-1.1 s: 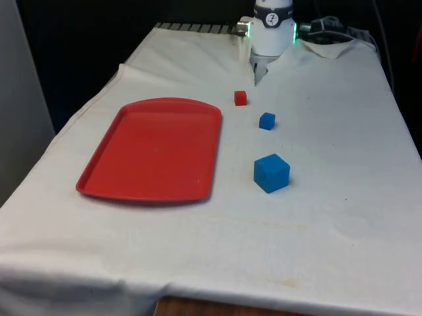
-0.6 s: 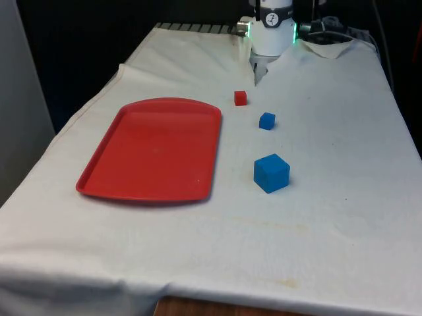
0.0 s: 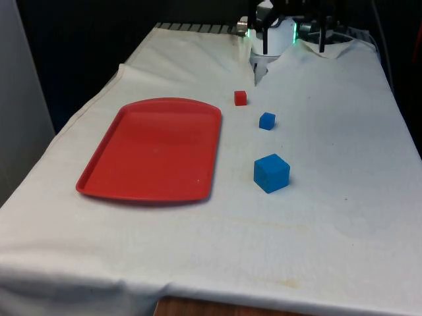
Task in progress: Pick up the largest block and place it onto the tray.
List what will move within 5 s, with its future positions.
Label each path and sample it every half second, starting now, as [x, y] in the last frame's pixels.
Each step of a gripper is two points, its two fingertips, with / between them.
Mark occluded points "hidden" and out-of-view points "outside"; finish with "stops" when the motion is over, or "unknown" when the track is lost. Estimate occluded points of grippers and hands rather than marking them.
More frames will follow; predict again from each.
large blue cube: [272, 173] [272, 173] [272, 173] [272, 173] [272, 173] [272, 173] [272, 173] [272, 173] [272, 173] [272, 171] [271, 163]
black two-finger gripper: [265, 54]/[322, 52] [269, 79]/[326, 77] [266, 101]/[321, 102] [260, 123]/[313, 127] [253, 143]/[303, 151] [248, 156]/[295, 169] [246, 163]/[291, 179] [247, 166]/[289, 183] [249, 168]/[285, 183] [254, 171]/[279, 183] [253, 163]/[279, 175]

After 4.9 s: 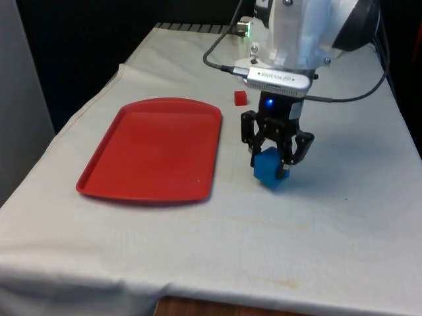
large blue cube: [271, 167] [270, 147] [258, 128] [238, 115] [221, 105] [202, 100] [181, 105] [162, 115] [157, 132] [157, 140] [158, 142]
black two-finger gripper: [253, 167]/[279, 178] [251, 148]/[277, 160] [238, 129]/[266, 140] [218, 116]/[246, 126] [201, 106]/[228, 116] [182, 101]/[208, 111] [163, 106]/[187, 116] [144, 115]/[166, 126] [140, 131]/[162, 141] [141, 141]/[163, 150] [138, 137]/[167, 150]

